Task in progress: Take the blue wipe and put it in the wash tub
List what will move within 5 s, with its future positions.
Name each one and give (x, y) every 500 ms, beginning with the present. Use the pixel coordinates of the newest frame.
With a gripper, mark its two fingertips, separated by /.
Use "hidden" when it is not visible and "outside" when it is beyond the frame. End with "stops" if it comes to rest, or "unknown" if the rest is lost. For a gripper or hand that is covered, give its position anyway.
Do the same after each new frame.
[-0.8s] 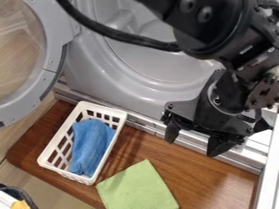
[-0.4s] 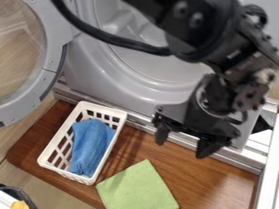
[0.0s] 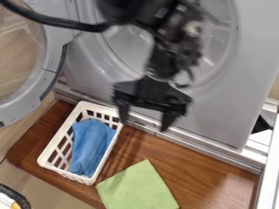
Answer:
blue cloth wipe: (91, 146) (91, 146) (91, 146) (89, 146) (85, 146) (91, 123) (103, 108) (147, 79) (158, 71) (161, 68) (160, 66)
white plastic basket: (83, 142) (83, 142) (83, 142) (84, 142) (86, 140) (77, 141) stops
black robot gripper: (123, 123)/(163, 131) (99, 134)/(137, 140) (75, 146)/(111, 149) (70, 154)/(97, 155) (77, 159)/(90, 160) (85, 134)/(99, 136) (98, 117)/(112, 118) (140, 88)/(153, 89) (147, 80)/(166, 80) (147, 78)/(173, 77) (143, 75)/(173, 74)

